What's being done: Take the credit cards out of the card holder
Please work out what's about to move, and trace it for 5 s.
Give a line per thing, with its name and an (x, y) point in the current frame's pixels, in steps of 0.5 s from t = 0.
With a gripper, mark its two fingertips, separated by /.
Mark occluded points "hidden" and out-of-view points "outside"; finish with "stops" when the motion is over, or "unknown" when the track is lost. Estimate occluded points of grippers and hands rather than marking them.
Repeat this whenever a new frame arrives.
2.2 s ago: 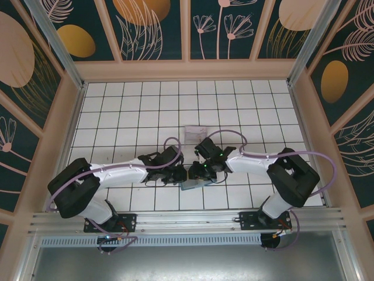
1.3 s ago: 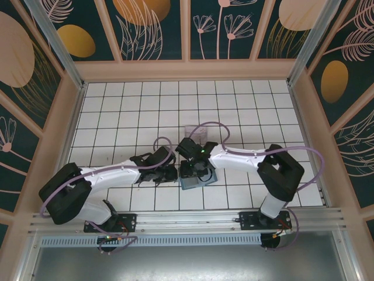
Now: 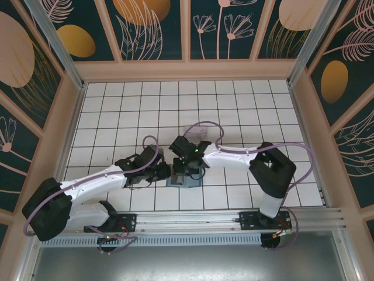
blue card holder: (185, 176) (191, 180) (185, 177) (183, 177) (185, 177) (190, 177) (193, 170) stops
black credit card: (177, 175) (182, 176) (178, 175) (176, 175) (178, 175) (183, 175) (187, 169) stops
robot's left gripper: (167, 173)/(169, 172) (177, 175)/(180, 175) (177, 174)/(179, 174) (176, 177)/(178, 177) (187, 175)/(189, 175) (193, 177)/(195, 177) (196, 167)/(198, 167) (189, 156)/(191, 156) (179, 159)/(181, 158) (171, 165)/(173, 164) (158, 165)/(160, 164)
robot's right gripper: (178, 172)/(180, 172) (186, 174)/(187, 174) (185, 172)/(186, 172) (184, 172)/(187, 173) (200, 157)/(206, 159) (203, 162)/(209, 164) (202, 163)/(208, 166) (196, 158)/(202, 161) (187, 162)/(193, 164) (183, 163)/(190, 165) (179, 167)/(186, 167)

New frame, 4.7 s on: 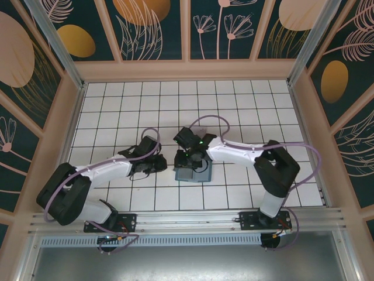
blue card holder: (193, 170) (193, 170) (193, 170) (193, 170) (193, 170) (193, 170) (192, 170) (191, 169) (188, 169) (185, 169) (183, 169)
black credit card: (186, 169) (186, 169) (186, 169) (186, 169) (186, 169) (186, 169) (185, 170) (183, 170) (180, 170) (177, 169) (175, 169)
robot's left gripper: (162, 166)/(165, 165) (158, 165)/(160, 165) (157, 166)/(160, 165) (168, 164)/(176, 164) (171, 168)/(181, 170) (171, 166)/(175, 166) (167, 170)/(168, 169) (166, 170)/(167, 170) (164, 169)/(165, 169) (158, 170)/(159, 169) (157, 169)/(158, 169)
robot's right gripper: (179, 165)/(186, 166) (181, 167)/(188, 167) (181, 166)/(188, 166) (193, 162)/(201, 162) (193, 161)/(200, 162) (189, 162)/(196, 163) (181, 165)/(188, 165) (179, 169)/(187, 168) (182, 168)/(185, 168) (180, 167)/(180, 167) (170, 168)/(178, 167)

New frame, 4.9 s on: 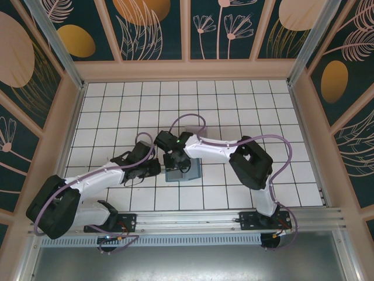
robot's left gripper: (158, 169)/(159, 169) (159, 170)/(160, 170) (158, 170)/(159, 170) (150, 165)/(155, 163) (156, 151)/(162, 149) (163, 155)/(166, 153) (169, 166)/(170, 166) (171, 171)/(172, 171) (179, 169)/(181, 169) (190, 170)/(191, 170) (191, 170)/(192, 169)
robot's right gripper: (171, 168)/(178, 167) (171, 170)/(180, 168) (175, 169)/(179, 168) (175, 166)/(177, 166) (175, 167)/(176, 167) (176, 168)/(177, 168) (176, 168)/(177, 168) (175, 167)/(178, 167) (190, 155)/(196, 157) (208, 161)/(214, 164) (198, 166)/(201, 167)

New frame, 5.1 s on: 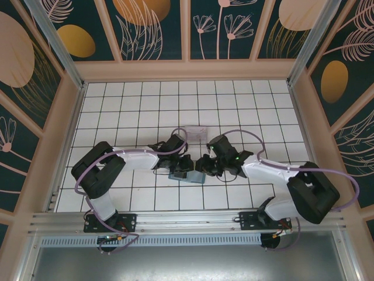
robot's left gripper: (191, 169)/(192, 169) (191, 165)/(193, 165) (184, 154)/(186, 154) (173, 160)/(175, 160) (173, 164)/(175, 164) (174, 166)/(176, 166) (174, 166)/(176, 166) (174, 165)/(176, 165) (174, 165)/(176, 165) (173, 165)/(175, 165) (168, 165)/(175, 164)
robot's right gripper: (196, 168)/(199, 170) (199, 174)/(201, 175) (200, 172)/(202, 173) (191, 161)/(194, 162) (187, 164)/(190, 165) (187, 166)/(190, 167) (187, 167)/(189, 167) (188, 167)/(189, 167) (189, 166)/(189, 166) stops

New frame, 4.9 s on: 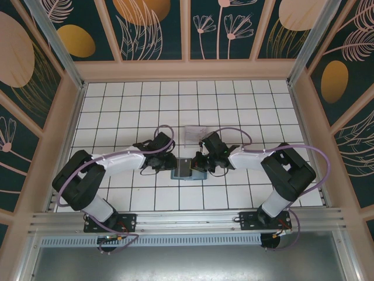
black credit card: (185, 167) (185, 167) (185, 167) (185, 167) (187, 168) (192, 168) (197, 156) (199, 144) (198, 139) (198, 135) (195, 138)
robot's left gripper: (169, 166)/(174, 165) (169, 171)/(178, 170) stops
robot's right gripper: (192, 167)/(192, 167) (191, 168)/(192, 168) (191, 167)/(191, 167) (191, 167)/(191, 167) (193, 168)/(193, 168) (197, 168)/(198, 168) (203, 160)/(203, 160) (201, 133)/(202, 133) (200, 134)/(200, 134) (199, 134)/(199, 134) (199, 135)/(200, 128)

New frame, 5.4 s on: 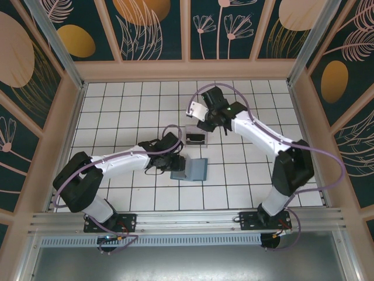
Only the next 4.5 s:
robot's left gripper: (173, 166)/(182, 166) (185, 163)/(192, 163) (192, 171)/(195, 171) (193, 172)/(196, 172) (187, 168)/(192, 168) (175, 164)/(179, 165) (172, 167)/(176, 168) (173, 168)/(182, 169) (177, 165)/(187, 167) (179, 164)/(189, 166)
robot's right gripper: (201, 124)/(204, 117) (205, 131)/(210, 128) (206, 154)/(209, 154) (200, 162)/(201, 163) (201, 168)/(201, 168) stops

